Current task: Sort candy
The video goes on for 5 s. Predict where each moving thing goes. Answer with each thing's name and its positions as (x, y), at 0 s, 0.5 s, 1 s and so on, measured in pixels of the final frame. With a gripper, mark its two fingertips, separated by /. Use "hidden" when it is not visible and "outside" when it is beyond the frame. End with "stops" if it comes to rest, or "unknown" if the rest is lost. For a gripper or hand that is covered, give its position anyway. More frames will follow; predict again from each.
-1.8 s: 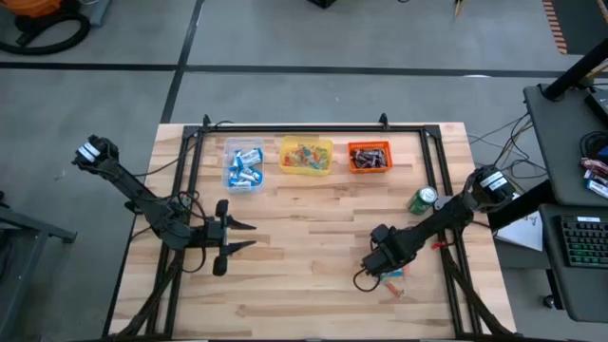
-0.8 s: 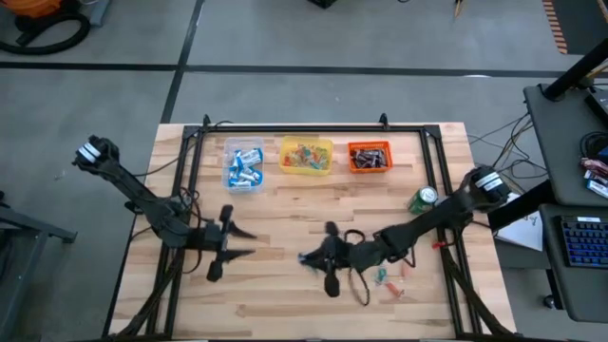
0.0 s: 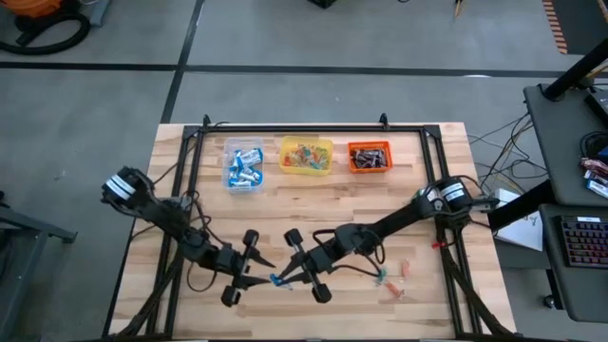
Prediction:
blue and white wrapped candy bar: (280, 282) (279, 282) (262, 235) (244, 187) hidden hidden hidden hidden (235, 161) stops
robot's left gripper: (273, 268)/(269, 280) (281, 281)/(277, 292) (278, 272)/(277, 273) (251, 186)/(251, 187) (244, 155)/(244, 155) (247, 166)/(248, 166) (242, 158)/(244, 160) (234, 159)/(239, 164) (253, 194)/(257, 200) (269, 229)/(270, 237) (270, 230)/(272, 238)
robot's right gripper: (277, 282)/(277, 282) (275, 283)/(275, 283) (275, 278)/(272, 271) (285, 238)/(288, 226) (287, 238)/(290, 228) (290, 239)/(293, 228) (290, 239)/(293, 229) (293, 240)/(297, 230) (302, 251)/(306, 242) (329, 282)/(333, 274) (357, 286)/(363, 279)

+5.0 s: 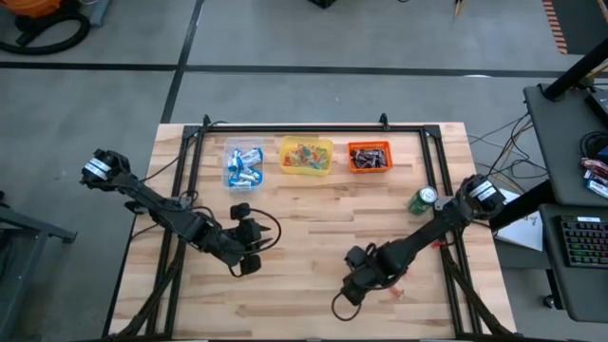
teal wrapped hard candy: hidden hidden hidden hidden hidden (310, 171) hidden hidden (301, 150) stops
robot's left gripper: (270, 230)/(272, 238) (273, 226)/(274, 234) (273, 226)/(274, 233) (272, 224)/(274, 232) (274, 222)/(276, 230) (266, 218)/(267, 227) (258, 208)/(259, 216) (256, 207)/(257, 213) (257, 208)/(259, 214) stops
robot's right gripper: (357, 286)/(363, 279) (386, 287)/(394, 281) (377, 280)/(383, 273) (369, 268)/(370, 268) (335, 230)/(335, 230) (304, 154)/(305, 154) (307, 150)/(310, 148) (300, 166)/(306, 159) (303, 228)/(306, 219) (357, 270)/(363, 261) (392, 292)/(400, 283)

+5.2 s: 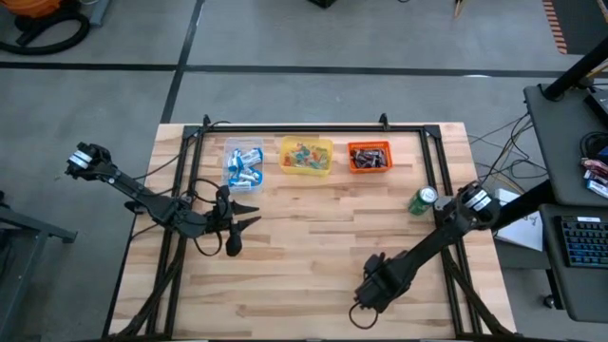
robot's right gripper: (392, 290)/(400, 281) (390, 286)/(392, 282) (360, 266)/(360, 265) (293, 165)/(293, 165) (295, 145)/(295, 145) (297, 148)/(297, 148) (300, 146)/(302, 144) (300, 147)/(307, 139) (315, 204)/(318, 195) (365, 261)/(371, 251) (395, 267)/(405, 259)

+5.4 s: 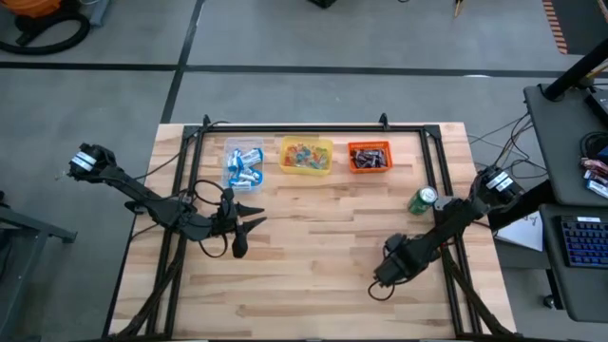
robot's left gripper: (264, 211)/(266, 217) (264, 211)/(266, 217) (250, 201)/(251, 208) (241, 193)/(242, 200) (237, 200)/(237, 206) (238, 212)/(237, 217) (238, 220)/(237, 225) (241, 207)/(241, 212) stops
robot's right gripper: (404, 272)/(413, 266) (403, 268)/(403, 268) (332, 217)/(332, 217) (306, 147)/(306, 147) (305, 147)/(310, 142) (296, 159)/(301, 150) (310, 177)/(313, 167) (336, 186)/(338, 174) (341, 189)/(343, 179) (341, 193)/(343, 183) (360, 197)/(360, 186)

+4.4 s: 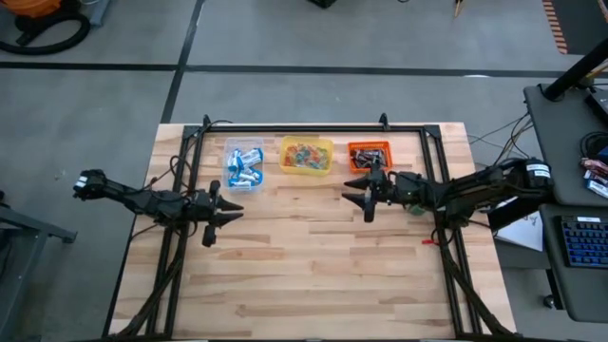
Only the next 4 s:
robot's right gripper: (341, 193)/(343, 184) (356, 198)/(357, 186) (374, 201)/(375, 189) (386, 219)/(383, 207) stops

